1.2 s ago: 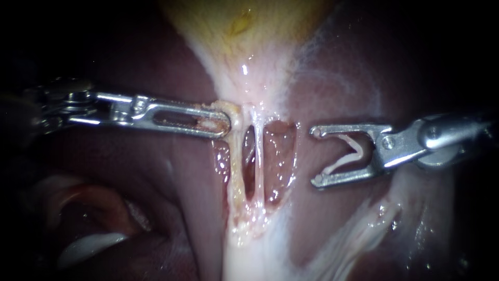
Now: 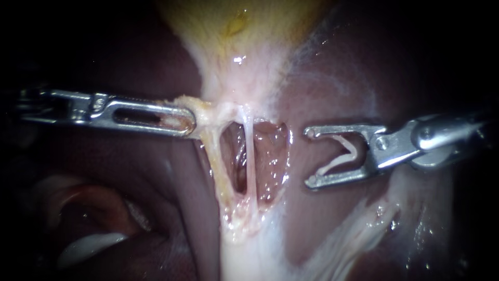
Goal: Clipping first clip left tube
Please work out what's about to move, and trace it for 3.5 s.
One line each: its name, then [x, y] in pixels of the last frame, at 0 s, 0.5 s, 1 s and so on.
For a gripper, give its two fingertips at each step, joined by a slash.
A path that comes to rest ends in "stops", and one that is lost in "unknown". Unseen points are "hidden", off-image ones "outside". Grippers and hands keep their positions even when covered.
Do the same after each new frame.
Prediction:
white surgical clip: [335, 155] [297, 167] [268, 177] [245, 185] [228, 201] [220, 208] [216, 208] [212, 208]
right gripper: [306, 132]/[307, 183] [271, 145]/[271, 195] [242, 156]/[242, 203] [224, 165]/[220, 212] [205, 182]/[202, 227] [195, 194]/[195, 229] [191, 200]/[190, 221] [188, 205]/[186, 214]

